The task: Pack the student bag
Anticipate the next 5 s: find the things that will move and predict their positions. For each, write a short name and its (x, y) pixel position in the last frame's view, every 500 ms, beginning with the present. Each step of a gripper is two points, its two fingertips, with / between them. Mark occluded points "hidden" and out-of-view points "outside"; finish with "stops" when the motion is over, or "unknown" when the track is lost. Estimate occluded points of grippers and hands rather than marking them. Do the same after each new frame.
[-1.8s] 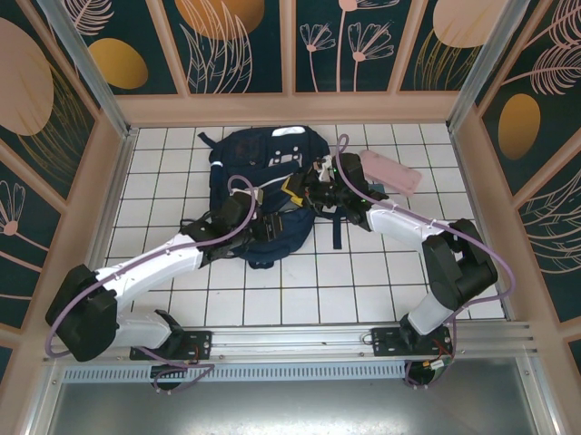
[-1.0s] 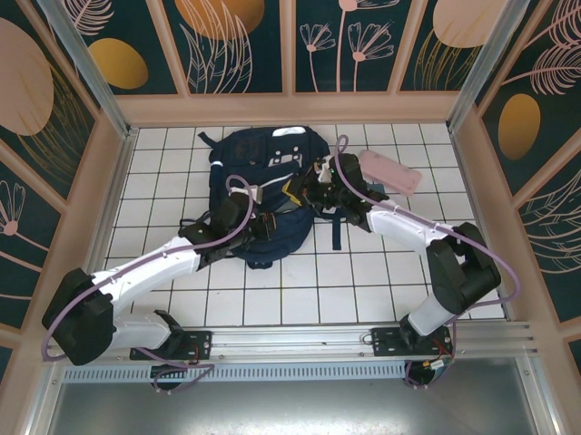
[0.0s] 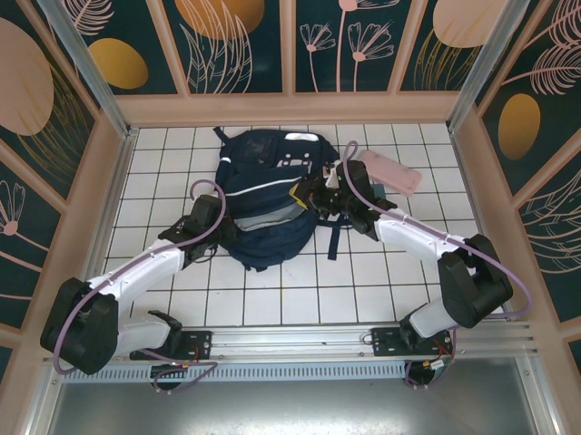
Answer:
navy blue backpack: (273, 195) (273, 195) (258, 194) (249, 194) stops
pink pencil case: (388, 172) (388, 172) (388, 172) (388, 172) (388, 172) (388, 172) (388, 173) (388, 174) (389, 175) (397, 184) (380, 225)
small teal wallet: (368, 194) (368, 194) hidden hidden hidden (368, 194) (368, 194) (368, 194) (367, 195) (366, 198) (350, 208)
left gripper: (235, 226)/(236, 230) (232, 223)/(233, 227) (224, 226)/(225, 231) (219, 227)/(220, 233) (219, 227)/(220, 233) (218, 227)/(219, 233) (219, 219)/(221, 228) (219, 211)/(222, 224) (220, 206)/(224, 221) (223, 204)/(228, 219) (233, 201)/(238, 217)
right gripper: (290, 193)/(294, 188) (292, 194)/(297, 189) (286, 189)/(291, 184) (280, 190)/(285, 184) (273, 198)/(279, 191) (266, 207)/(273, 198) (301, 185)/(311, 183) (337, 163)/(348, 168) (360, 150)/(374, 158) (377, 169)/(390, 179) (363, 209)/(376, 221)

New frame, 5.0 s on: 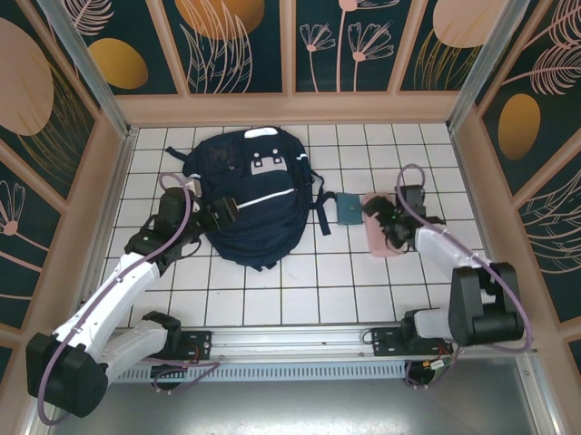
pink pencil case: (380, 225) (372, 235) (365, 244) (361, 248) (360, 249) (360, 248) (357, 245) (355, 242) (360, 238) (365, 226) (364, 224)
small teal wallet: (350, 208) (341, 209) stops
left gripper: (233, 201)/(238, 217) (265, 206)/(269, 222) (303, 213)/(307, 229) (331, 227)/(333, 242) (343, 238)/(344, 250) (345, 240)/(345, 251) (343, 241)/(343, 252) (340, 244)/(340, 254) (332, 241)/(329, 249) (309, 233)/(300, 239) (282, 226)/(270, 224)
right gripper: (363, 209)/(376, 221) (361, 213)/(374, 224) (357, 232)/(370, 243) (353, 243)/(367, 254) (350, 243)/(369, 257) (350, 242)/(372, 258) (347, 238)/(370, 257) (349, 236)/(366, 253) (356, 236)/(367, 248) (360, 226)/(370, 238) (359, 224)/(369, 237)

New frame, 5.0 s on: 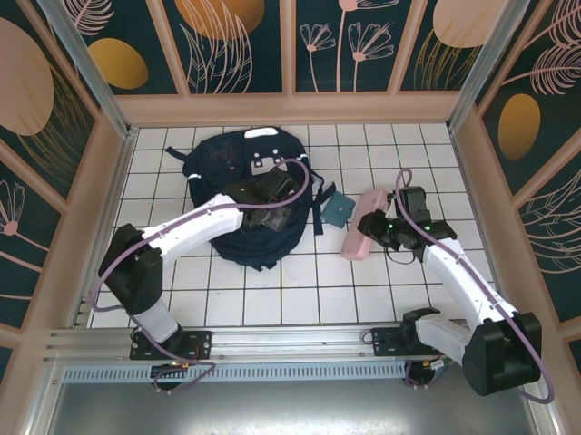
pink pencil case: (364, 224) (363, 224) (350, 222) (300, 208) (270, 199) hidden hidden hidden hidden hidden hidden
left gripper: (282, 226)/(270, 224) (276, 224)/(266, 220) (263, 211)/(258, 209) (254, 200)/(249, 198) (248, 193)/(243, 191) (247, 192)/(241, 191) (247, 194)/(241, 192) (256, 198)/(251, 197) (253, 210)/(252, 219) (237, 223)/(240, 239) (235, 222)/(239, 237)
right gripper: (359, 224)/(369, 237) (358, 224)/(368, 237) (346, 223)/(356, 235) (300, 207)/(310, 219) (269, 191)/(279, 204) (263, 182)/(272, 195) (271, 195)/(282, 189) (301, 199)/(309, 190) (299, 201)/(306, 192) (275, 202)/(282, 194) (269, 205)/(274, 198)

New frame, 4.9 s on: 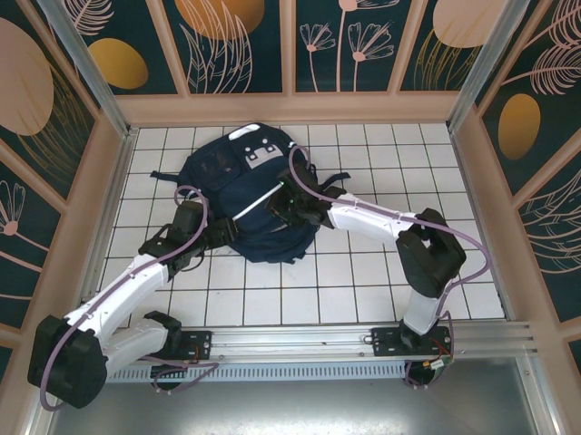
navy blue backpack: (253, 189) (256, 186) (258, 182) stops
left gripper: (232, 222)/(237, 237) (244, 222)/(246, 237) (255, 222)/(256, 237) (263, 221)/(263, 234) (268, 221)/(267, 233) (262, 216)/(264, 227) (244, 203)/(241, 216) (241, 199)/(234, 217) (244, 201)/(238, 220) (243, 200)/(239, 212) (245, 192)/(241, 202)
right gripper: (268, 208)/(273, 200) (274, 197)/(280, 191) (281, 187)/(286, 181) (285, 180)/(289, 175) (284, 179)/(289, 175) (284, 179)/(289, 174) (284, 179)/(289, 174) (284, 179)/(289, 174) (284, 178)/(289, 173) (292, 179)/(298, 170) (278, 211)/(279, 198)

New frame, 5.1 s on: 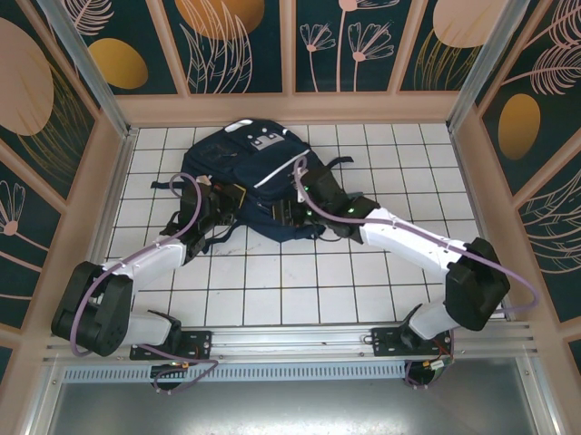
navy blue backpack: (258, 178) (258, 178) (258, 178) (258, 178) (257, 179) (257, 179) (256, 180) (254, 181) (251, 183) (260, 191) (266, 195)
left gripper: (245, 190)/(241, 199) (246, 190)/(242, 199) (246, 190)/(242, 199) (245, 192)/(241, 200) (244, 195)/(241, 203) (244, 199)/(240, 206) (242, 200)/(238, 207) (237, 200)/(234, 207) (229, 198)/(227, 204) (218, 192)/(215, 203) (217, 194)/(212, 210)
right gripper: (274, 219)/(273, 205) (265, 220)/(263, 206) (265, 220)/(261, 207) (272, 221)/(267, 209) (279, 224)/(276, 214) (287, 227)/(284, 219) (287, 227)/(284, 220) (295, 223)/(292, 217) (301, 222)/(297, 217) (285, 232)/(282, 225) (274, 238)/(270, 230)

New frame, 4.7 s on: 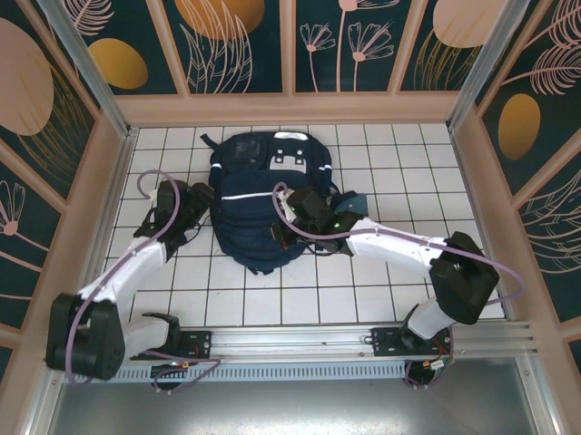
left gripper: (213, 189)/(210, 203) (219, 197)/(214, 214) (225, 204)/(217, 226) (231, 210)/(222, 235) (238, 216)/(230, 236) (244, 222)/(238, 238) (246, 225)/(241, 237) (245, 226)/(241, 234) (244, 229)/(240, 234) stops
right gripper: (276, 238)/(272, 230) (272, 238)/(269, 229) (269, 237)/(265, 228) (267, 237)/(264, 228) (273, 242)/(269, 233) (279, 246)/(275, 238) (293, 235)/(289, 228) (311, 214)/(308, 208) (312, 193)/(310, 186) (302, 207)/(299, 198) (296, 217)/(293, 208)

